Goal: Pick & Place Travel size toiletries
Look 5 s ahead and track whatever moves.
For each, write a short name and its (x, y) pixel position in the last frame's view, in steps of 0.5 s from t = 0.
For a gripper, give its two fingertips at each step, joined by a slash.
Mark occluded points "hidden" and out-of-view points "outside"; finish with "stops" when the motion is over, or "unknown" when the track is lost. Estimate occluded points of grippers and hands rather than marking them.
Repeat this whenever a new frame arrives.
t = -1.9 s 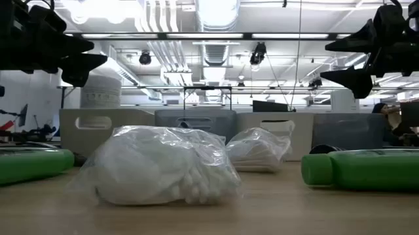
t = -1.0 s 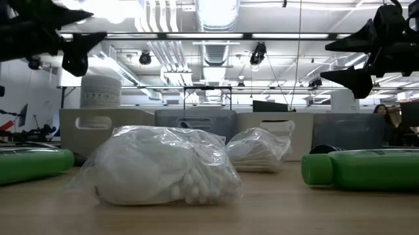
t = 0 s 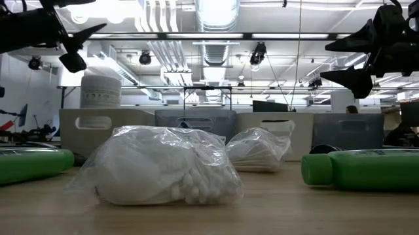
robot's left gripper: (112, 31)/(104, 7) (118, 57)/(114, 32) (80, 96)/(81, 75) (61, 102)/(62, 85) outside outside outside outside outside outside (40, 51)/(39, 48)

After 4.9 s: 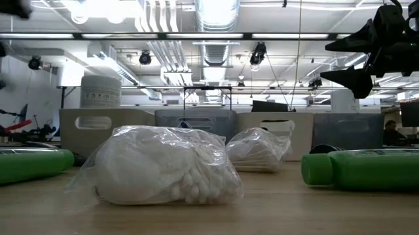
clear bag of cotton pads and swabs: (160, 167) (160, 167) (160, 167) (160, 167) (160, 167) (160, 167) (160, 167) (160, 167) (160, 166) (156, 169) (153, 177)
clear Vanity Pack bag: hidden hidden hidden hidden hidden hidden hidden hidden (124, 160) (124, 160) (139, 126)
robot's left gripper: outside (120, 72)/(122, 69) (119, 120)/(124, 117) (124, 103)/(136, 91) outside (109, 35)/(74, 8) (125, 84)/(93, 84) (139, 134)/(114, 144) (146, 152)/(126, 164) (139, 156)/(129, 162) (126, 125)/(121, 126)

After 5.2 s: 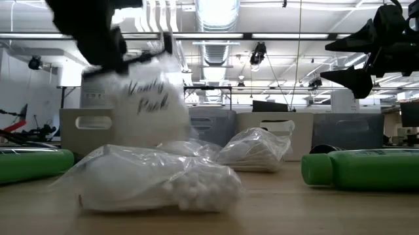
blue disposable razor: (130, 61) (111, 97) (92, 133) (73, 168) (73, 170) (73, 170) (78, 168) (102, 154) (108, 157) (108, 166) (111, 169)
clear bag of cotton pads and swabs: (152, 180) (154, 181) (155, 181) (157, 182) (157, 183) (157, 183) (165, 185) (170, 186) stops
clear Vanity Pack bag: (148, 103) (134, 121) (119, 140) (105, 158) (105, 158) (105, 158) (103, 158) (93, 159) stops
robot's left gripper: (125, 71)/(123, 67) (90, 108)/(86, 105) (79, 178)/(66, 178) (50, 114)/(38, 107) (50, 120)/(25, 100) (80, 166)/(39, 168) (78, 172)/(65, 175) (109, 64)/(107, 62) (123, 17)/(123, 14) (74, 163)/(51, 155) (89, 166)/(68, 169)

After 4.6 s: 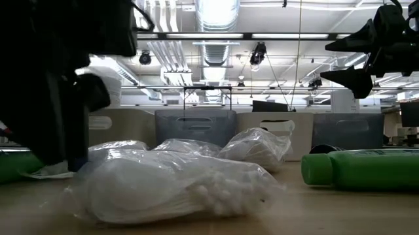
blue disposable razor: (108, 168) (111, 169) (115, 170) (152, 135) (145, 101) (114, 82) (109, 114) hidden hidden hidden hidden
robot's left gripper: (78, 164)/(54, 160) (85, 172)/(61, 174) (99, 184)/(87, 187) (106, 178)/(103, 179) (147, 31)/(149, 26) (111, 96)/(114, 93) (99, 117)/(109, 109) (116, 68)/(124, 52) (137, 5)/outside (154, 21)/(158, 6) (161, 31)/(167, 17)
robot's right gripper: (324, 50)/(319, 75) (324, 50)/(319, 75) (324, 50)/(319, 75) (324, 50)/(319, 75) (324, 50)/(320, 75) (324, 50)/(320, 75) (324, 50)/(320, 75) (324, 50)/(320, 75) (324, 50)/(319, 75) (325, 27)/(320, 60) outside/(306, 37)

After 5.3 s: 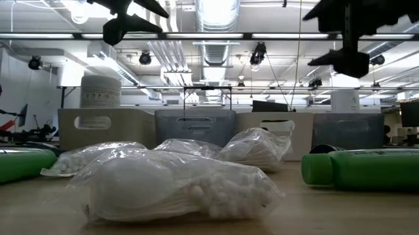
green bottle: (373, 170) (373, 170) (373, 170) (373, 170) (374, 169) (364, 43) (337, 71) (340, 134) (343, 148) stops
robot's left gripper: (161, 30)/(167, 16) (164, 29)/(167, 17) (164, 30)/(164, 20) (164, 33)/(164, 23) (164, 33)/(164, 22) (167, 25)/(167, 13) (166, 26)/(166, 15) (153, 42)/(152, 32) (154, 39)/(153, 29) stops
robot's right gripper: (303, 21)/(308, 63) (335, 36)/(335, 77) (414, 55)/(361, 103) (409, 166)/(351, 167) (407, 204)/(370, 191) (347, 39)/(354, 52) (319, 77)/(330, 79) (321, 124)/(340, 125) (294, 80)/(322, 89) (338, 66)/(350, 84) (378, 113)/(331, 119)

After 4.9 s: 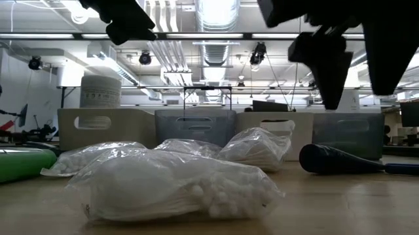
dark navy tube: (338, 161) (338, 161) (341, 159) (337, 121) (318, 75) (301, 96) (284, 117) (278, 125) stops
robot's right gripper: (379, 96)/(332, 109) (357, 156)/(319, 151) (365, 177)/(330, 172) (333, 125)/(327, 126) (298, 60)/(302, 63) (264, 107)/(271, 110) (250, 92)/(270, 103) (287, 44)/(309, 59) outside/(416, 71) outside outside

